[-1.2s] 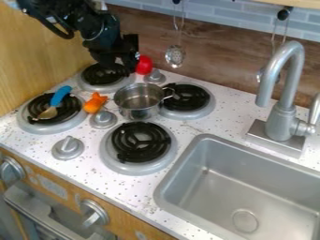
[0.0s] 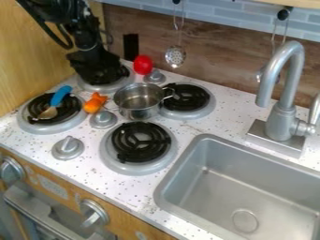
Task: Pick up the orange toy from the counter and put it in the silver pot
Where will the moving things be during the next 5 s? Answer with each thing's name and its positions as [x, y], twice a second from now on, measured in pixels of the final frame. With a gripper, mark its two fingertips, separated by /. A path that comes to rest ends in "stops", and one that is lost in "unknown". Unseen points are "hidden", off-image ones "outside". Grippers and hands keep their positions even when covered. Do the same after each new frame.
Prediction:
orange toy: [95, 103] [95, 103] [95, 103] [95, 103] [94, 103] [92, 103] [85, 83] [84, 75] [90, 81] [98, 86] [121, 91]
black robot gripper: [90, 84]/[114, 81] [80, 89]/[106, 90] [78, 94]/[103, 94] [83, 97]/[107, 97] [87, 99]/[106, 99] [86, 100]/[101, 100] [79, 79]/[94, 80] [78, 70]/[93, 71] [84, 76]/[98, 75] [92, 82]/[107, 80] [115, 86]/[130, 86]

